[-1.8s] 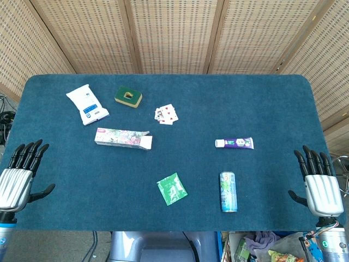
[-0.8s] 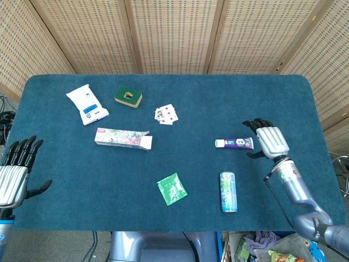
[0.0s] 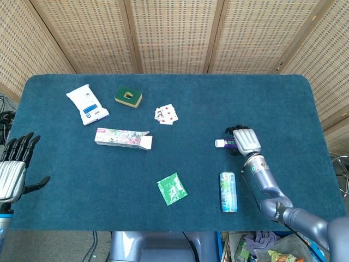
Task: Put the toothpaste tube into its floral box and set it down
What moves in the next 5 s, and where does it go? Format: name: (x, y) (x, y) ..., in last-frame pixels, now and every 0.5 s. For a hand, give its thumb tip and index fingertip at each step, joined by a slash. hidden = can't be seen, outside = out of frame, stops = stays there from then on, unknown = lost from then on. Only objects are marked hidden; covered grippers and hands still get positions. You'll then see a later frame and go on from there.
purple toothpaste tube: (234, 143) (234, 143) (235, 143) (237, 143) (244, 143) (252, 145) (256, 145) (260, 147) (260, 150) (259, 148) (251, 147)
floral toothpaste box: (123, 139) (123, 139) (123, 139) (123, 139) (123, 139) (123, 139) (123, 139) (126, 138) (147, 136) (171, 137) (186, 141)
left robot hand: (50, 177)/(40, 136) (48, 176)/(37, 135) (48, 176)/(37, 135) (50, 173)/(40, 133) (72, 159)/(74, 120) (98, 151)/(110, 118) (116, 150)/(129, 121) (126, 148)/(135, 127) (146, 146)/(157, 126) (169, 147)/(183, 128) (184, 151)/(198, 132)
right robot hand: (229, 151)/(225, 132) (231, 151)/(227, 133) (233, 150)/(229, 136) (236, 149)/(232, 137) (242, 150)/(238, 137) (249, 151)/(245, 138) (253, 152)/(249, 139) (256, 154)/(252, 140) (257, 156)/(251, 142) (256, 156)/(251, 140) (248, 155)/(242, 139)

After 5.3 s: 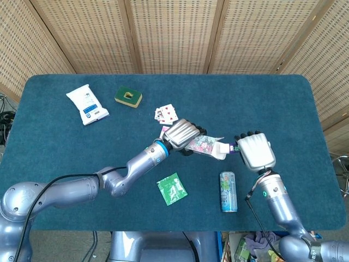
purple toothpaste tube: (245, 147) (244, 148) (243, 148) (243, 146) (244, 138) (244, 122) (238, 111) (230, 105) (213, 103) (213, 129) hidden
floral toothpaste box: (193, 142) (199, 143) (203, 143) (207, 144) (211, 144) (213, 142) (215, 136) (208, 126) (203, 123) (195, 125) (189, 122)
left robot hand: (192, 153)/(206, 133) (199, 153)/(213, 133) (204, 153)/(216, 132) (208, 154)/(220, 133) (213, 154)/(222, 130) (219, 152)/(223, 128) (218, 145)/(219, 120) (210, 137)/(210, 112) (204, 133)/(200, 108) (197, 136)/(199, 112) (191, 133)/(189, 108)
right robot hand: (242, 155)/(236, 139) (239, 154)/(233, 138) (237, 154)/(231, 137) (233, 152)/(227, 136) (229, 146)/(225, 129) (228, 136)/(227, 109) (252, 133)/(250, 110) (299, 128)/(299, 103) (306, 127)/(308, 102) (304, 127)/(306, 102) (304, 127)/(305, 104)

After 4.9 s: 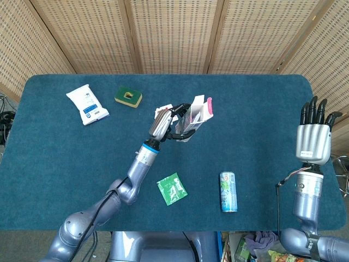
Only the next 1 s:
floral toothpaste box: (193, 120) (177, 131) (169, 138)
left robot hand: (195, 130)/(190, 105) (178, 141)/(182, 121) (167, 147)/(178, 127)

